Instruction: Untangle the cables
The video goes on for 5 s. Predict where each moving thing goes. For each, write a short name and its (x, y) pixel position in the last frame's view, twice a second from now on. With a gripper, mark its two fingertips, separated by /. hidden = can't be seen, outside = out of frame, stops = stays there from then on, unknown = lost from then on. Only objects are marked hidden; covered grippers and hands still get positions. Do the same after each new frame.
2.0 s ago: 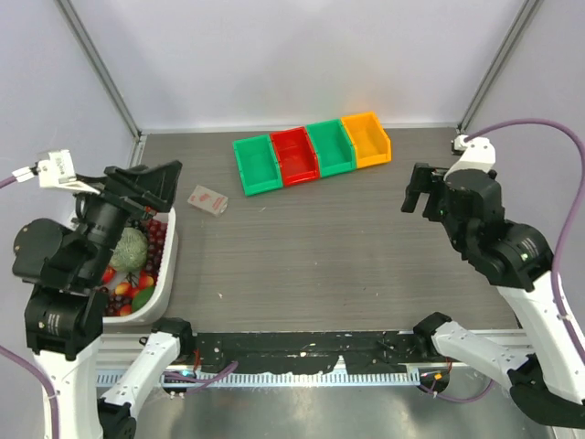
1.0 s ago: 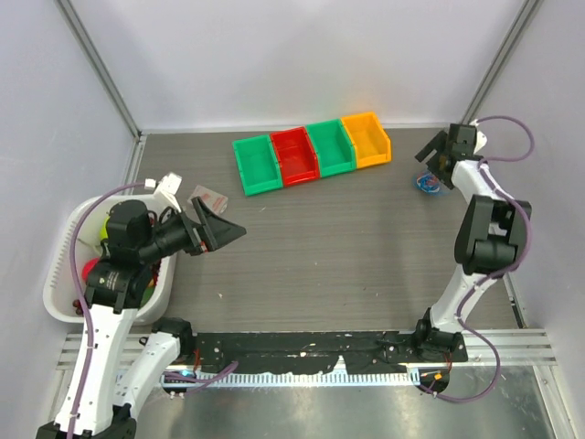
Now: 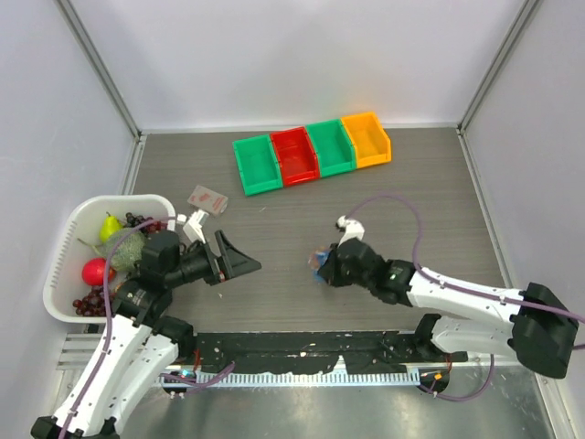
orange cable: (319, 261) (311, 274) (306, 280) (309, 280) (319, 261) (321, 240) (322, 249) (324, 259) (324, 260) (337, 246) (404, 172)
yellow cable: (319, 262) (310, 276) (306, 282) (308, 283) (306, 253) (288, 241) (287, 248) hidden hidden hidden (313, 252)
blue cable: (321, 265) (311, 279) (307, 285) (308, 287) (308, 259) (284, 251) (284, 258) (286, 266) (284, 268) (282, 269) (278, 269)
white cable: (320, 266) (310, 281) (307, 287) (308, 290) (298, 259) (274, 251) (280, 259) (285, 266) (283, 268) (279, 269) (278, 272)
robot's left gripper: (245, 270)/(261, 264) (268, 290)/(288, 285) (274, 279)/(301, 278) (299, 276)/(301, 276) (288, 246)/(289, 246) (250, 231)/(251, 231) (242, 248)/(268, 249) (276, 264)/(301, 263) (290, 255)/(309, 256) (283, 261)/(299, 262) (283, 262)/(299, 263)
robot's right gripper: (321, 272)/(322, 272) (310, 274)/(334, 266) (328, 270)/(342, 269) (316, 282)/(329, 280) (334, 266)/(334, 266) (371, 235)/(380, 235) (364, 234)/(366, 233) (341, 249)/(355, 248) (334, 265)/(347, 263) (357, 225)/(357, 225) (459, 120)/(459, 120)

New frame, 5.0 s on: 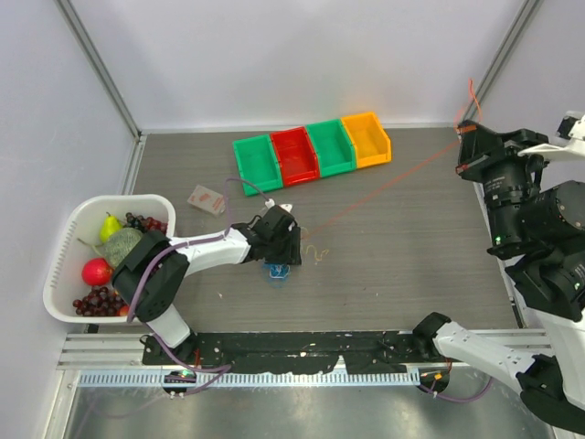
orange cable: (402, 176) (422, 134) (452, 141) (441, 138) (402, 170) (380, 223) (381, 231) (379, 240) (349, 269) (343, 275) (348, 268)
yellow cable: (314, 252) (310, 257) (320, 246) (318, 240) (310, 251) (308, 260) (302, 261) stops
blue cable: (278, 269) (278, 269) (278, 269) (268, 270) (260, 270) stops
white cable: (278, 272) (278, 272) (278, 272) (267, 274) (260, 274) stops
robot's left gripper: (283, 262)/(299, 263) (283, 263)/(298, 263) (283, 262)/(299, 263) (280, 261)/(301, 261) (275, 258)/(293, 261) (311, 260)/(321, 264) (318, 260)/(329, 266) (327, 261)/(328, 261) (314, 272)/(315, 273) (317, 264)/(318, 264) (325, 260)/(325, 260)
robot's right gripper: (461, 120)/(461, 120) (473, 79)/(473, 79) (564, 31)/(564, 31) (553, 16)/(553, 16) (436, 125)/(436, 125) (429, 184)/(429, 184) (425, 196)/(425, 196) (425, 203)/(425, 203) (371, 243)/(396, 246) (319, 268)/(337, 263) (315, 258)/(330, 252)

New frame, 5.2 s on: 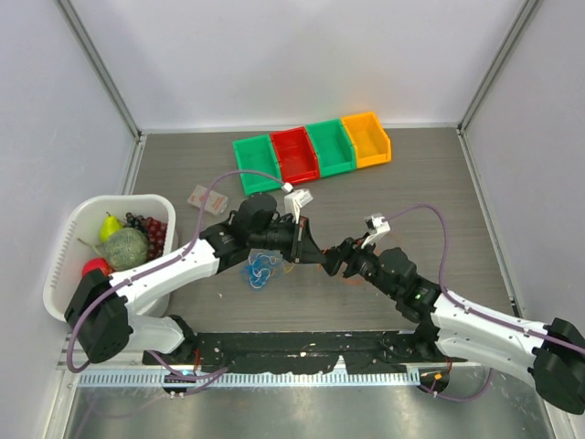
orange cable: (349, 266) (336, 266) (326, 258) (317, 258) (313, 253) (322, 242) (338, 231) (353, 208) (356, 159) (338, 127) (325, 117)
yellow cable: (302, 264) (300, 255) (291, 240) (290, 239) (287, 238) (279, 233) (281, 242) (303, 268) stops
robot's left gripper: (326, 260)/(326, 260) (296, 219)/(297, 219) (288, 222)/(289, 222) (287, 221)/(287, 221) (262, 216)/(262, 216) (255, 221)/(256, 221) (247, 216)/(274, 220) (261, 224)/(289, 235) (262, 228)/(291, 235) (257, 250)/(283, 255) (252, 253)/(279, 257)
robot's right gripper: (315, 252)/(331, 248) (344, 237)/(365, 239) (307, 260)/(320, 247) (290, 276)/(294, 270) (321, 258)/(321, 258) (338, 236)/(338, 236) (345, 191)/(346, 191) (347, 132)/(347, 132) (350, 67)/(350, 67) (309, 19)/(309, 19) outside

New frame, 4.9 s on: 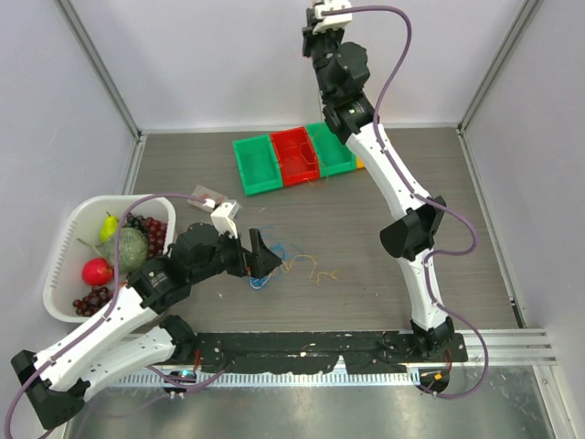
orange cable: (315, 123) (348, 101) hidden (373, 105) (371, 114) (369, 127) (364, 141) (362, 143) hidden hidden (362, 142)
robot's left gripper: (254, 254)/(280, 259) (253, 251)/(280, 253) (256, 250)/(284, 251) (257, 250)/(284, 251) (264, 251)/(290, 252) (265, 251)/(291, 252) (267, 252)/(292, 253) (264, 254)/(291, 254) (257, 262)/(284, 260) (265, 261)/(291, 257) (279, 264)/(301, 258)
robot's right gripper: (309, 10)/(309, 9) outside outside (360, 44)/(360, 44) (366, 78)/(366, 78) (363, 99)/(363, 99) (354, 129)/(354, 129) (344, 131)/(363, 135) (342, 165)/(365, 167) (330, 268)/(350, 271) (319, 277)/(329, 289)

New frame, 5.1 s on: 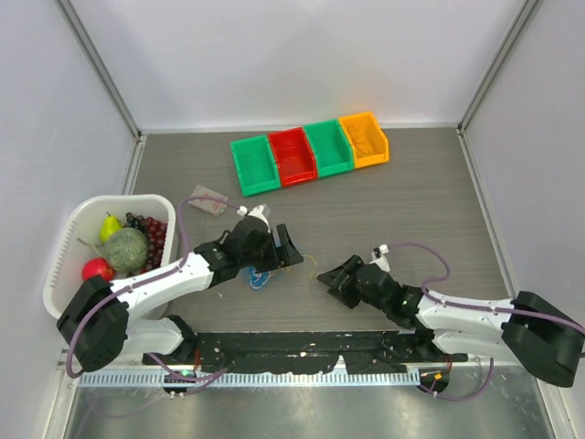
yellow cable: (305, 268) (307, 265) (313, 254) (330, 218) (360, 155) (364, 144) (367, 174) (491, 213) (446, 180) (382, 163) (353, 150)
blue cable: (265, 264) (265, 264) (265, 264) (266, 263) (270, 259) (271, 258) (271, 254) (363, 264) (424, 274) (375, 275) (364, 275)
white cable: (261, 275) (261, 275) (261, 275) hidden hidden hidden (265, 270) (368, 261) (422, 273) (395, 272) (386, 272)
robot's left gripper: (280, 264)/(302, 258) (278, 269)/(298, 265) (289, 247)/(311, 263) (292, 241)/(304, 250) (280, 248)/(290, 252) (271, 249)/(287, 254) (262, 244)/(279, 250) (256, 253)/(273, 256) (304, 236)/(321, 249) (297, 231)/(313, 248) (321, 237)/(333, 257)
robot's right gripper: (320, 277)/(329, 289) (317, 275)/(318, 275) (319, 251)/(319, 251) (316, 225)/(316, 225) (393, 100)/(393, 100) (412, 77)/(412, 77) (403, 142)/(403, 142) outside (437, 117)/(437, 117) (379, 99)/(379, 99) (338, 87)/(338, 87)

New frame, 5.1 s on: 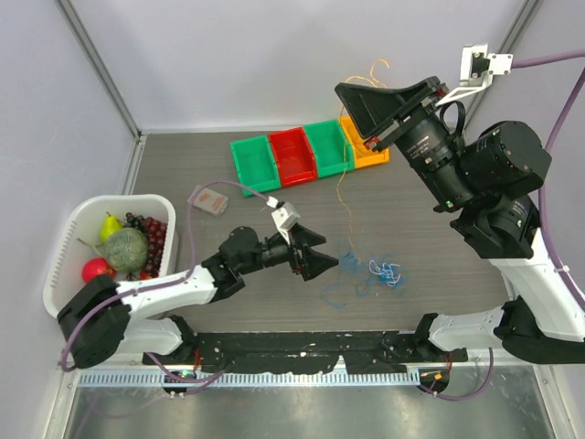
yellow cable: (350, 149) (359, 131) (350, 125) (350, 125) (372, 119) (395, 112) (399, 132) (352, 270) (319, 295) (317, 285) (322, 277)
blue cable: (363, 275) (370, 275) (366, 277) (366, 277) (350, 269) (335, 261) (324, 256) (311, 260) (306, 264) stops
white cable: (385, 273) (385, 273) (379, 273) (377, 273) (351, 266) (325, 258) (307, 256) (297, 267) (292, 274) stops
robot's left gripper: (325, 239)/(338, 259) (363, 244)/(374, 256) (360, 240)/(375, 254) (372, 238)/(380, 249) (338, 252)/(340, 254) (306, 238)/(307, 239) (291, 242)/(292, 242) (290, 248)/(290, 248) (286, 259)/(287, 259) stops
robot's right gripper: (338, 85)/(338, 85) (347, 54)/(347, 54) (340, 53)/(340, 53) (340, 52)/(340, 52) (388, 4)/(388, 4) outside (472, 25)/(472, 25) (376, 225)/(376, 225) (336, 273)/(360, 270) (296, 262)/(310, 259) (321, 236)/(323, 236)

